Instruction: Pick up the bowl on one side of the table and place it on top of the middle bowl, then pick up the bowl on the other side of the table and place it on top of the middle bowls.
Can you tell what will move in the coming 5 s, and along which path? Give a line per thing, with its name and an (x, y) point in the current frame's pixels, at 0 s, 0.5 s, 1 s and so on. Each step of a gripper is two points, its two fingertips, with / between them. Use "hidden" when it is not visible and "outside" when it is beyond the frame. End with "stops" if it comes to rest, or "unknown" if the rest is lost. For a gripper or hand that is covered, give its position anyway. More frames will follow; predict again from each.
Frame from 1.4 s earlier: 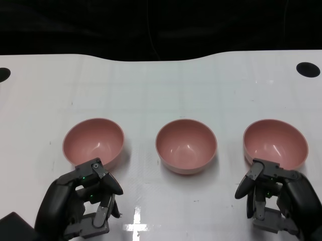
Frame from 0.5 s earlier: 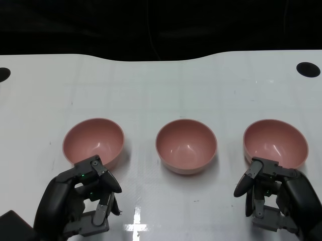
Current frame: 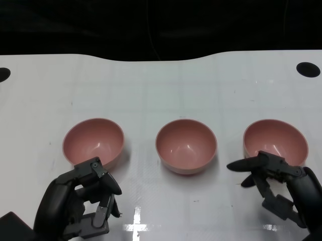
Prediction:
pink bowl: (275, 147) (275, 147) (275, 147) (275, 147) (271, 140) (242, 112) (207, 107) (189, 123) (187, 137) (192, 142) (193, 144)
pink bowl: (186, 147) (186, 147) (186, 147) (186, 147) (186, 147) (186, 147) (186, 147) (186, 147) (188, 148) (192, 151) (193, 152)
left gripper: (119, 216)/(121, 193) (121, 217)/(123, 194) (123, 217)/(125, 195) (124, 218)/(127, 195) (125, 216)/(128, 195) (127, 216)/(129, 194) (125, 214)/(128, 192) (126, 215)/(128, 193) (128, 217)/(131, 195) stops
right gripper: (242, 185)/(227, 166) (246, 183)/(235, 157) (251, 181)/(244, 147) (256, 179)/(252, 138) (251, 167)/(249, 144) (228, 142)/(229, 117) (202, 140)/(199, 113) (188, 155)/(182, 130) (186, 168)/(175, 141) (185, 173)/(167, 142) (193, 173)/(173, 133)

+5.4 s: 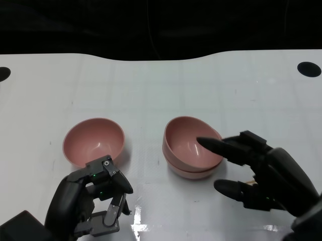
pink bowl: (94, 145) (94, 145) (94, 145) (92, 145) (91, 146) (90, 146) (94, 143) (98, 140) (113, 114) (131, 94) (155, 93)
left gripper: (129, 214)/(132, 192) (123, 208)/(126, 187) (118, 179)/(123, 150) (111, 178)/(119, 150) (104, 177)/(115, 150) (97, 176)/(110, 150) (101, 172)/(113, 140) (105, 168)/(116, 133) (118, 146)/(129, 109) (133, 129)/(144, 91) (153, 129)/(167, 92)
right gripper: (214, 184)/(197, 139) (240, 182)/(213, 174) (252, 218)/(233, 204) (251, 217)/(234, 204) (250, 217)/(234, 204) (249, 216)/(234, 203) (248, 216)/(233, 204) (248, 215)/(233, 204) (246, 214)/(231, 203) stops

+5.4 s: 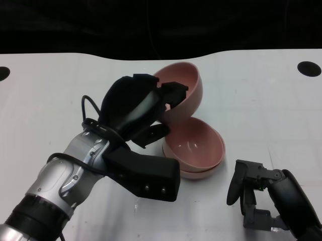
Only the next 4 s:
pink bowl: (175, 93) (182, 108) (190, 123) (193, 136) (194, 143) stops
left gripper: (170, 129)/(186, 93) (173, 143)/(193, 110) (176, 157)/(201, 128) (177, 161)/(207, 129) (168, 162)/(197, 119) (152, 164)/(172, 123) (135, 168)/(144, 139) (120, 187)/(121, 157) (112, 204)/(111, 171)

